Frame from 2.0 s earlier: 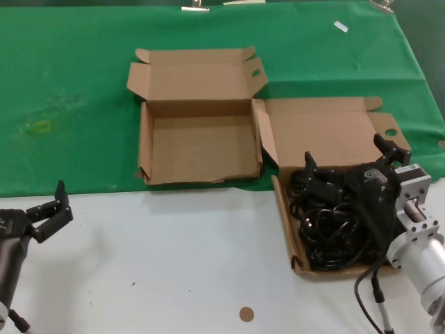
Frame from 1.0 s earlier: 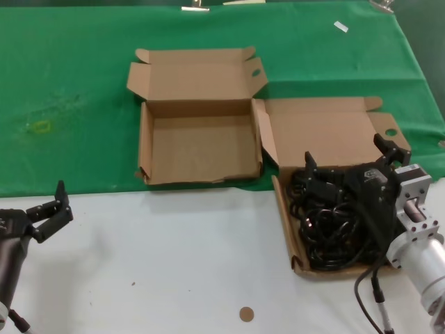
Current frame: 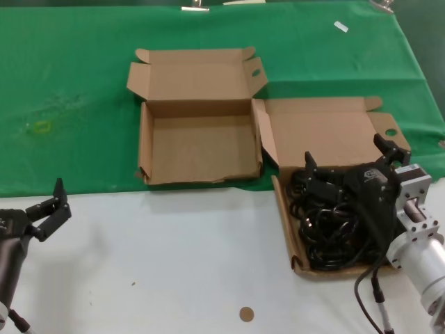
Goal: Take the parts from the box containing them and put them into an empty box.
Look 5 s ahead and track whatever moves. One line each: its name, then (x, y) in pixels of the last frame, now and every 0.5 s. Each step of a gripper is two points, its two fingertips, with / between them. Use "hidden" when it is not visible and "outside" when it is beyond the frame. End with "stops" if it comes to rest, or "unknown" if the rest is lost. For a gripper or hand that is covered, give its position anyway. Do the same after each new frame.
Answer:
bundled black power cord: (348, 219) (348, 219) (348, 219) (348, 219) (348, 219) (348, 219) (348, 219) (348, 219) (348, 219) (346, 212) (345, 206)
robot's left gripper: outside/(62, 180) outside/(55, 177) (11, 175)/(41, 173) (21, 173)/(32, 173) stops
robot's right gripper: (310, 157)/(376, 139) (314, 158)/(380, 140) (323, 160)/(391, 135) (331, 163)/(392, 121) (341, 184)/(379, 121) (365, 219)/(377, 148) (382, 244)/(376, 172) (379, 239)/(370, 178) (369, 230)/(362, 185) (363, 220)/(360, 203) (361, 211)/(360, 202)

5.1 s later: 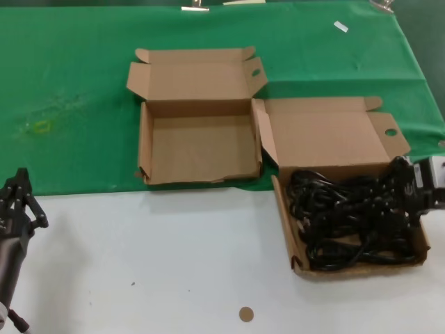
bundled black power cord: (345, 205) (298, 170) (250, 136) (203, 125) (188, 130) (193, 154) stops
robot's left gripper: (24, 173)/(29, 173) (24, 173)/(29, 173) (24, 173)/(29, 173) (24, 173)/(29, 173) (24, 173)/(29, 173) (24, 173)/(29, 173) (24, 173)/(30, 173) (18, 174)/(35, 173) (3, 178)/(48, 175) outside/(58, 178) outside/(63, 181)
robot's right gripper: (359, 205)/(358, 197) (335, 162)/(334, 155) (269, 137)/(268, 130) (213, 126)/(212, 120) (201, 113)/(201, 107) (206, 113)/(204, 101) (206, 122)/(204, 88) (193, 138)/(201, 83) (194, 145)/(222, 86) (216, 145)/(261, 97) (258, 149)/(316, 116)

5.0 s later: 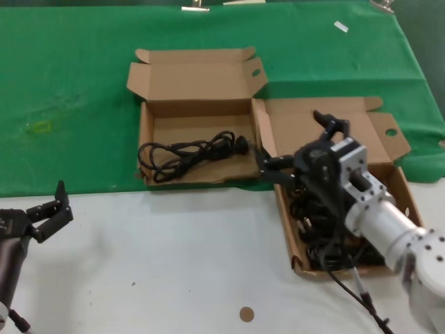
robot's right gripper: (258, 149)/(316, 116) (308, 157)/(373, 139) stops

